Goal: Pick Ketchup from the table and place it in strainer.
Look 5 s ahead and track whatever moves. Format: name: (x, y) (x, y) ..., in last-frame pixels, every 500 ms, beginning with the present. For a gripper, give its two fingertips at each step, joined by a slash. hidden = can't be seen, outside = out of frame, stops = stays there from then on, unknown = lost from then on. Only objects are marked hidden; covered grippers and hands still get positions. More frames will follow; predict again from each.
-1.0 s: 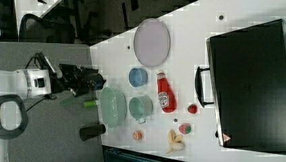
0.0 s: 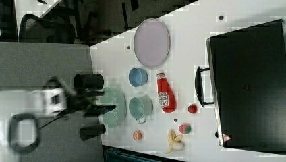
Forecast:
red ketchup bottle: (166, 94) (166, 94) (166, 94) (166, 94) (165, 94) (158, 93) (122, 90) (106, 93) (104, 101) (102, 109) (108, 110)
black robot gripper: (105, 93)/(116, 107) (133, 93)/(140, 101) (155, 93)/(160, 96) (159, 92)/(164, 95) (163, 91)/(168, 94) (158, 91)/(164, 93) (120, 89)/(128, 90) (104, 93)/(113, 93) (104, 101)/(110, 102) (104, 109)/(108, 110) (105, 108)/(109, 108)

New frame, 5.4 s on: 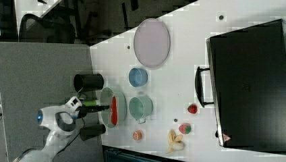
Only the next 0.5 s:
black robot gripper: (105, 107)/(109, 107) (87, 98)/(96, 103)

